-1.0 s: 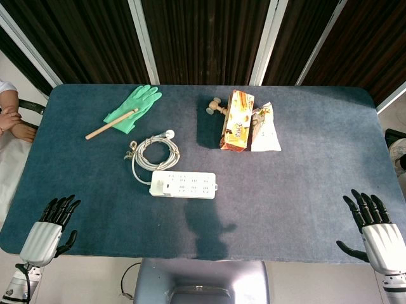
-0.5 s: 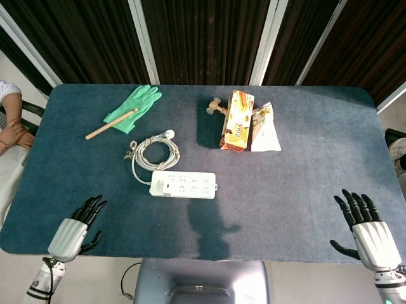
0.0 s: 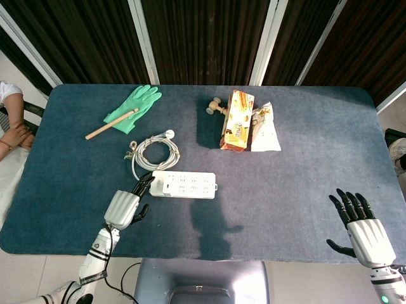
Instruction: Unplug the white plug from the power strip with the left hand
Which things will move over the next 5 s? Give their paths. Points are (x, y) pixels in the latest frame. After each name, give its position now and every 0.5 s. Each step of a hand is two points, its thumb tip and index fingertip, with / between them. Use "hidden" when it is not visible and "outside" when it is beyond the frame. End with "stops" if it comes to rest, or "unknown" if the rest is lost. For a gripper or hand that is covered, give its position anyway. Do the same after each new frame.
left robot hand: (147, 205)/(154, 177) (167, 202)/(176, 175) (171, 200)/(181, 173) (174, 199)/(184, 173) (174, 198)/(181, 177) (176, 198)/(182, 181) (177, 198)/(183, 184) (178, 200)/(182, 187) (178, 199)/(183, 187) (177, 199)/(181, 186) (176, 199)/(179, 186)
right robot hand: (327, 241)/(330, 196) (325, 242)/(326, 197) (324, 246)/(324, 200) (325, 246)/(324, 200) (324, 247)/(323, 201) (315, 248)/(310, 204) (295, 249)/(282, 208) (275, 241)/(257, 205) (250, 221)/(230, 195) (239, 217)/(220, 195) (229, 213)/(211, 192)

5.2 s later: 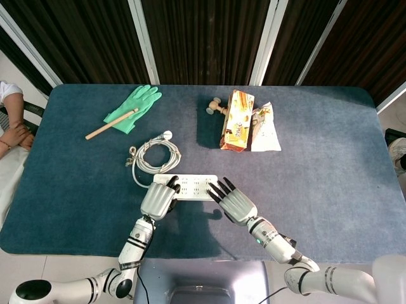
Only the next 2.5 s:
white plug: hidden hidden hidden (158, 182) (129, 184) (123, 181)
left robot hand: (176, 199)/(179, 186) (174, 199)/(177, 186) (174, 198)/(176, 184) (161, 187)/(161, 174) (133, 190)/(132, 174) (125, 196)/(125, 172)
right robot hand: (225, 212)/(207, 191) (213, 213)/(197, 193) (211, 214)/(195, 193) (219, 211)/(203, 191) (251, 206)/(234, 179) (268, 206)/(252, 178)

